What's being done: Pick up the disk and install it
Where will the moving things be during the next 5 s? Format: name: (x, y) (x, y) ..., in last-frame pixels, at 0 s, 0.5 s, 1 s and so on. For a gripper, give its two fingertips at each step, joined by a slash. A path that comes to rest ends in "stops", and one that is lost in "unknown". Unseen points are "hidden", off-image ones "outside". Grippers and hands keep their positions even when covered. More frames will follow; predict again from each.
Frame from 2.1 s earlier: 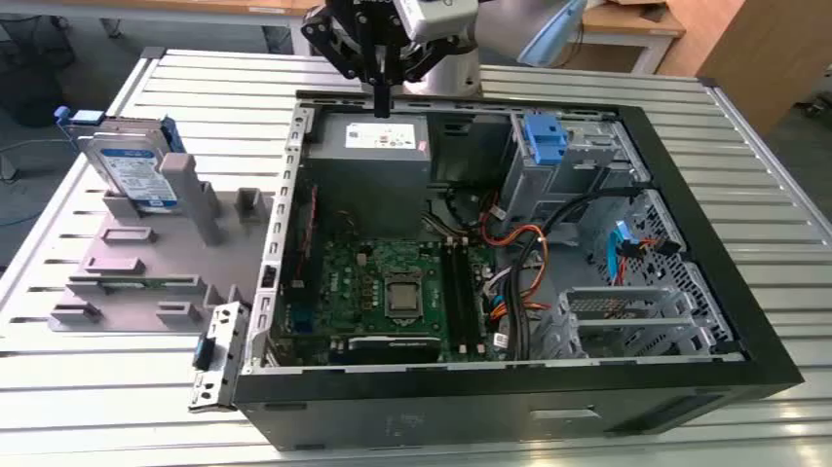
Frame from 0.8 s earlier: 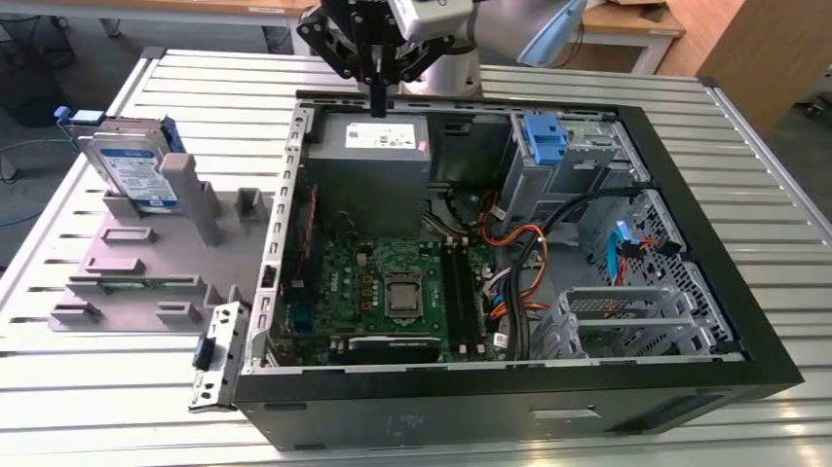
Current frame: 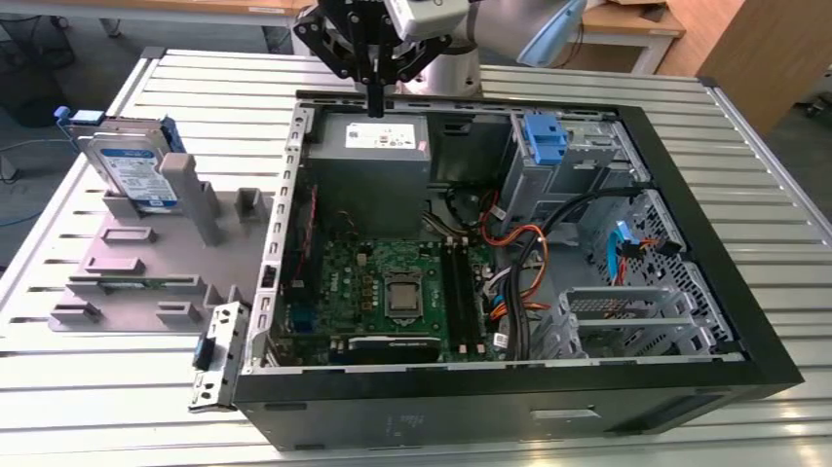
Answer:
black robot gripper: (372, 115)/(380, 115) (370, 115)/(378, 115) (368, 115)/(376, 115) (366, 115)/(374, 115) (366, 115)/(373, 115) (363, 115)/(371, 115) (360, 115)/(368, 115) (356, 115)/(364, 115) (352, 115)/(359, 115) (346, 115)/(354, 115) (341, 115)/(349, 115)

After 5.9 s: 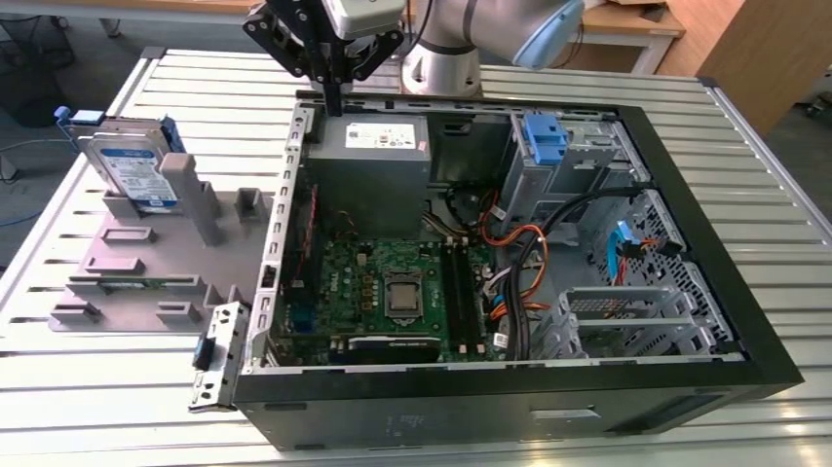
black robot gripper: (331, 114)/(339, 114) (330, 114)/(338, 114) (327, 114)/(335, 114) (317, 114)/(325, 114) (310, 114)/(318, 114) (305, 114)/(313, 114) (300, 114)/(308, 114) (298, 114)/(305, 114) (294, 114)/(302, 114) stops

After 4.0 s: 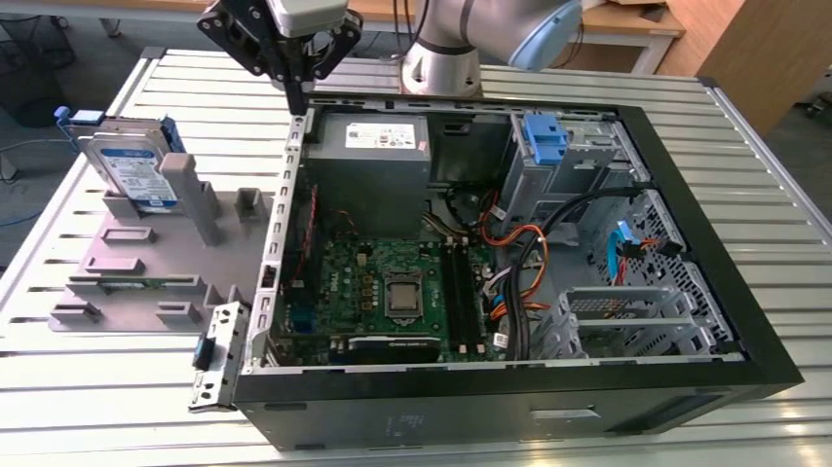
black robot gripper: (294, 114)/(302, 114) (291, 114)/(298, 114) (288, 114)/(296, 114) (287, 114)/(295, 114) (287, 114)/(295, 114) (285, 114)/(293, 114) (283, 114)/(291, 114) (282, 114)/(290, 114) (282, 114)/(290, 114) (280, 114)/(288, 114) (271, 114)/(279, 114)

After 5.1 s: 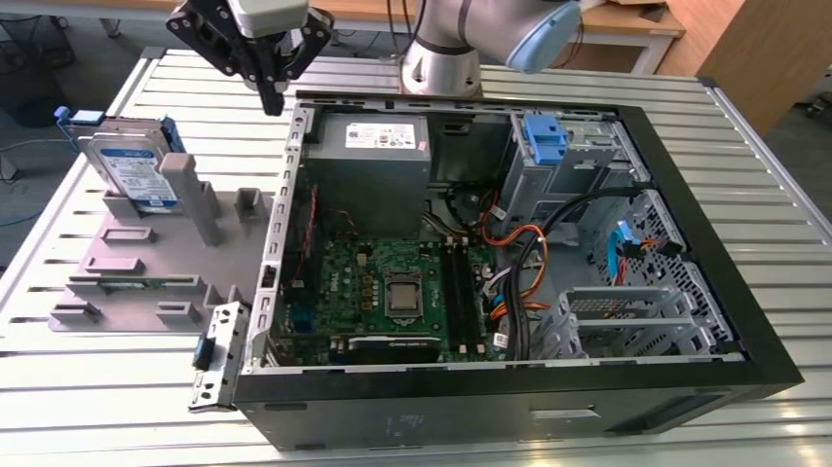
black robot gripper: (269, 114)/(277, 114) (254, 114)/(261, 114) (240, 114)/(248, 114) (230, 114)/(238, 114) (219, 114)/(226, 114) (206, 114)/(214, 114) (194, 114)/(202, 114) (179, 114)/(187, 114) (164, 114)/(172, 114) (150, 114)/(158, 114) (139, 114)/(147, 114)

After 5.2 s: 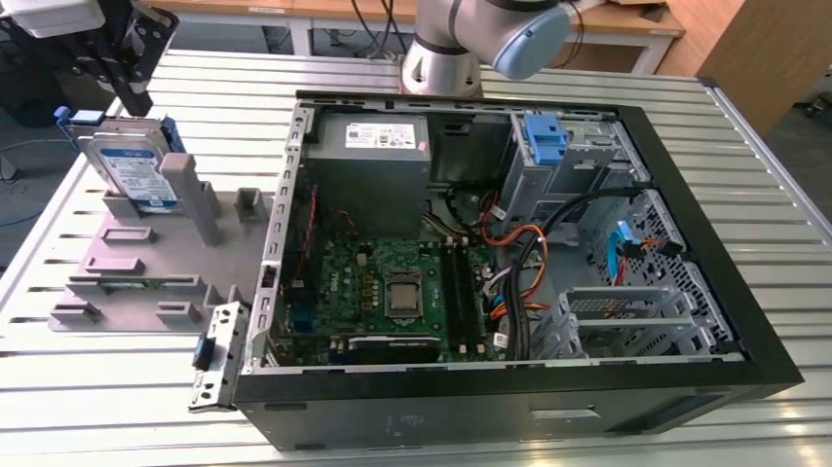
black robot gripper: (135, 114)/(143, 114) (129, 115)/(137, 114) (123, 115)/(131, 114) (118, 115)/(126, 114) (115, 115)/(122, 114) (112, 115)/(118, 114) stops

